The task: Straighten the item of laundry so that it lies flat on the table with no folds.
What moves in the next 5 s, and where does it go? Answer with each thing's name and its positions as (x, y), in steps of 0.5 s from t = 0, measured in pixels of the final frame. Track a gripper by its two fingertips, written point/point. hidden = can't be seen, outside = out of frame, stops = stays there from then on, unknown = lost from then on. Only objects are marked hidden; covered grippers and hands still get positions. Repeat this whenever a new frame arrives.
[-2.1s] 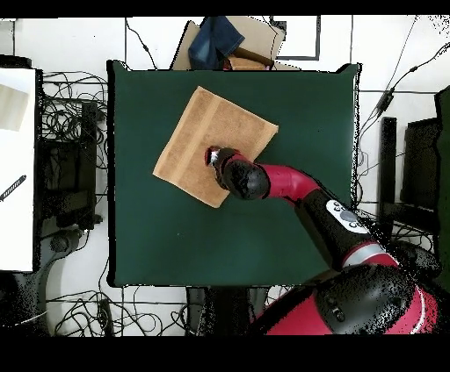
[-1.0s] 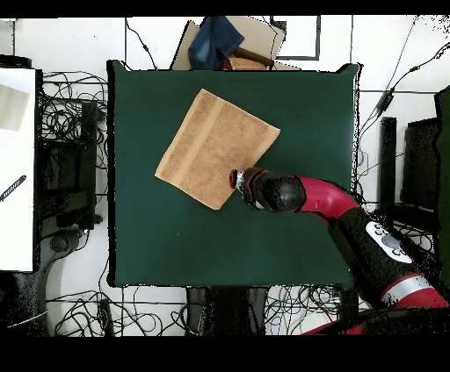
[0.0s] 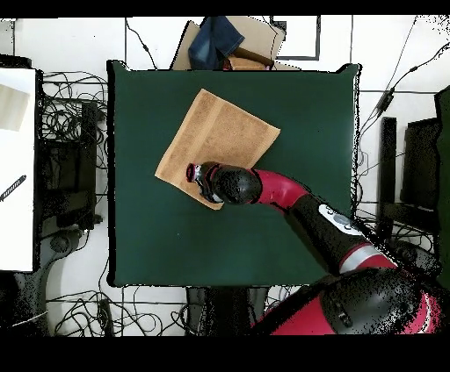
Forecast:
gripper: (191, 168)/(191, 168) (179, 175)/(179, 175) (179, 175)/(179, 175) (178, 174)/(178, 174) (166, 177)/(166, 177) (157, 178)/(157, 178) (151, 176)/(151, 176) (160, 164)/(160, 164) (168, 156)/(168, 156) (168, 162)/(168, 162) (165, 164)/(165, 164)

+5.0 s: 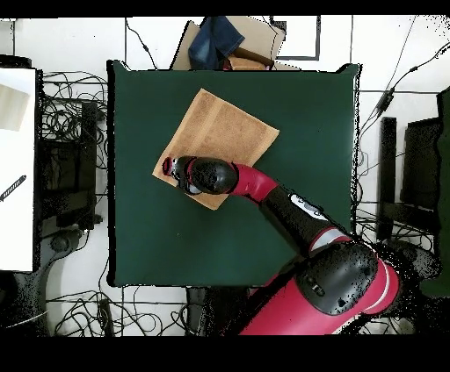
tan towel: (214, 149) (214, 149) (213, 149) (212, 150) (207, 150) (202, 150) stops
gripper: (165, 164)/(165, 164) (165, 164)/(165, 164) (165, 163)/(165, 163) (163, 163)/(163, 163) (153, 160)/(153, 160) (139, 161)/(139, 161) (132, 162)/(132, 162) (134, 166)/(134, 166) (154, 152)/(154, 152) (183, 129)/(183, 129) (197, 123)/(197, 123)

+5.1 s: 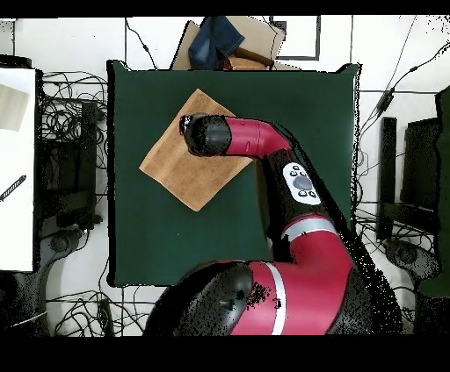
gripper: (197, 122)/(197, 122) (206, 119)/(206, 119) (213, 125)/(213, 125) (212, 126)/(212, 126) (211, 123)/(211, 123) (202, 115)/(202, 115) (205, 113)/(205, 113) (224, 120)/(224, 120) (242, 133)/(242, 133) (240, 138)/(240, 138) (238, 138)/(238, 138)

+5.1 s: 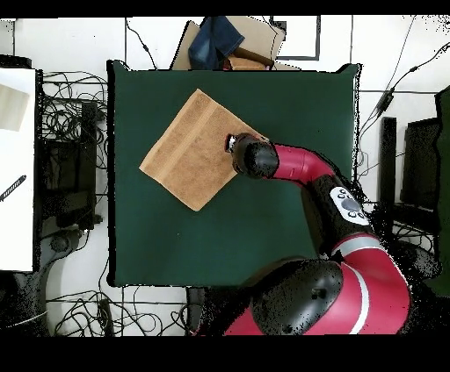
gripper: (238, 138)/(238, 138) (238, 139)/(238, 139) (239, 139)/(239, 139) (245, 139)/(245, 139) (253, 135)/(253, 135) (252, 134)/(252, 134) (248, 132)/(248, 132) (245, 129)/(245, 129) (244, 128)/(244, 128) (245, 126)/(245, 126) (249, 118)/(249, 118)

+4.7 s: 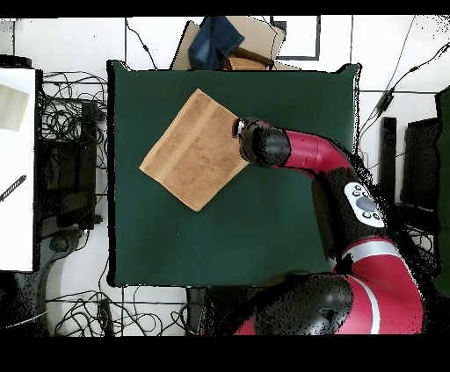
gripper: (247, 123)/(247, 123) (249, 110)/(249, 110) (251, 94)/(251, 94) (251, 94)/(251, 94) (252, 100)/(252, 100) (255, 105)/(255, 105) (259, 107)/(259, 107) (259, 105)/(259, 105) (257, 98)/(257, 98) (260, 100)/(260, 100) (264, 108)/(264, 108)

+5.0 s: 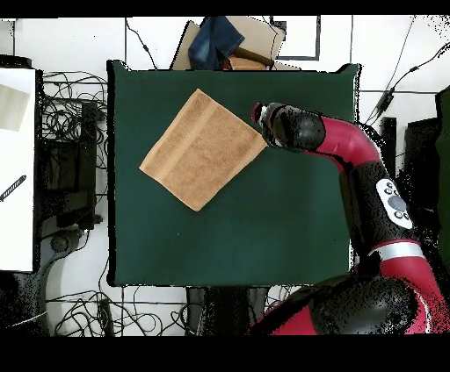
gripper: (263, 108)/(263, 108) (271, 111)/(271, 111) (271, 107)/(271, 107) (257, 104)/(257, 104) (248, 106)/(248, 106) (237, 110)/(237, 110) (230, 115)/(230, 115) (228, 115)/(228, 115) (226, 113)/(226, 113) (225, 113)/(225, 113) (221, 115)/(221, 115)

